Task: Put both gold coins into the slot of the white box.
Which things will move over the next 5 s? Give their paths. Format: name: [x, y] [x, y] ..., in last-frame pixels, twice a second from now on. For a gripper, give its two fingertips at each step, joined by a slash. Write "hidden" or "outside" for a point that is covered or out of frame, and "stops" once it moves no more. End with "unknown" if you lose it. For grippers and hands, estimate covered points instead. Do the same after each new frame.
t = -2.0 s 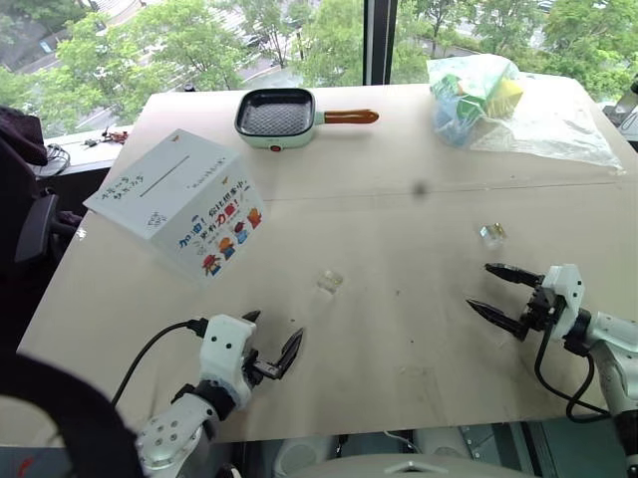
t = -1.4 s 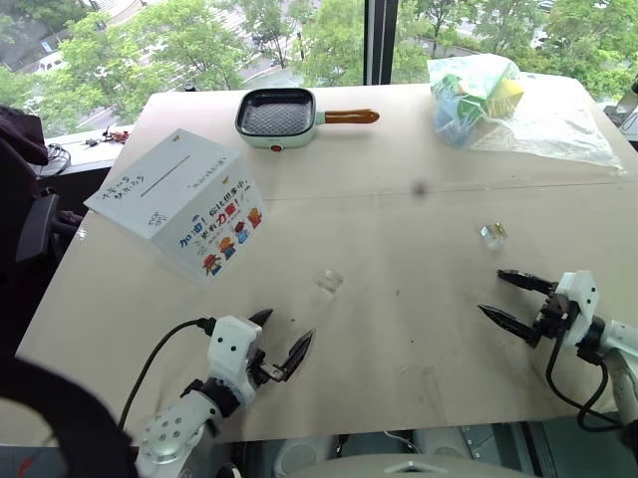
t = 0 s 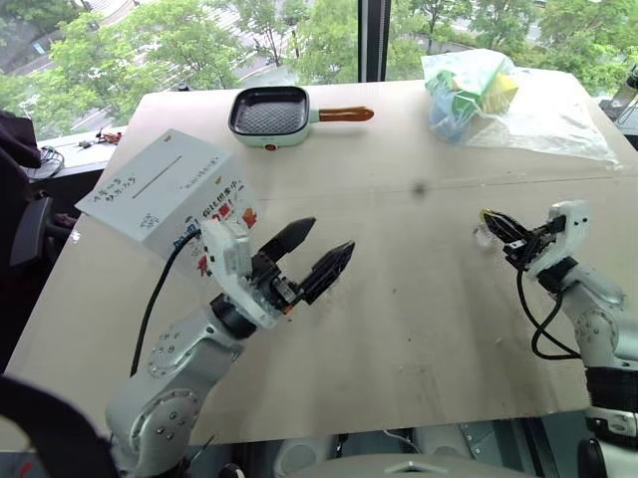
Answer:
gold coin: [486, 217] [394, 188] [376, 207] [373, 212] [375, 214] [373, 217] [371, 219] [308, 205] [229, 188] [150, 170] [133, 176]
left gripper: [315, 218]/[354, 242] [356, 212]/[367, 211] [355, 210]/[363, 208] [360, 215]/[367, 214] [362, 218]/[370, 217] [364, 221]/[370, 220] [366, 221]/[372, 220] [303, 207]/[308, 207] [224, 188]/[228, 190] [146, 170]/[149, 173] [132, 175]/[135, 178]
right gripper: [487, 211]/[483, 214] [397, 182]/[393, 185] [379, 200]/[375, 203] [377, 205]/[373, 208] [379, 207]/[374, 210] [377, 210]/[372, 213] [376, 211]/[371, 215] [368, 205]/[362, 219] [357, 198]/[351, 224] [347, 190]/[340, 229] [346, 198]/[339, 236]

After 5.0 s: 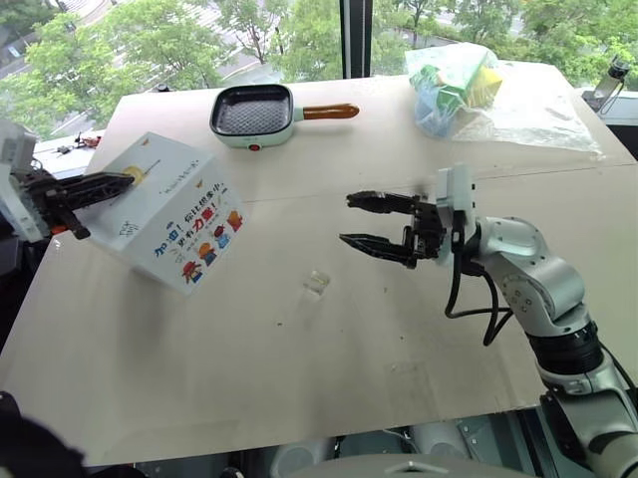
gold coin: [318, 279] [316, 280] [311, 282] [308, 272] [307, 257] [305, 225] [309, 177] [312, 178] [319, 180] [318, 180] [191, 142]
left gripper: [132, 175]/[135, 178] [131, 182]/[135, 185] [159, 158]/[190, 188] [221, 209]/[247, 244] [252, 231]/[281, 262] [280, 216]/[307, 235] [297, 182]/[302, 182] [305, 184]/[311, 184] [313, 185]/[318, 184] [310, 183]/[315, 182] [182, 136]/[185, 138]
right gripper: [346, 198]/[339, 236] [344, 201]/[337, 239] [337, 229]/[328, 260] [323, 238]/[315, 260] [311, 242]/[306, 254] [307, 220]/[303, 227] [308, 174]/[305, 177] [311, 173]/[307, 176] [320, 176]/[316, 179] [317, 173]/[313, 176] [330, 178]/[324, 195]

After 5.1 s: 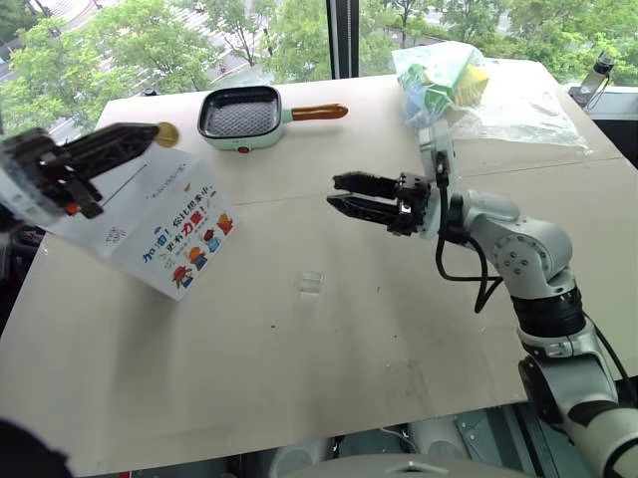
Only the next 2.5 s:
gold coin: [165, 134] [93, 149] [92, 186] [106, 188] hidden hidden
left gripper: [157, 126]/[159, 129] [85, 142]/[88, 144] [87, 180]/[90, 182] [102, 178]/[107, 182] [115, 158]/[128, 172] [128, 138]/[149, 161]
right gripper: [333, 179]/[326, 198] [315, 160]/[306, 188] [294, 175]/[286, 206] [294, 179]/[286, 210] [316, 186]/[307, 213] [338, 194]/[328, 216]

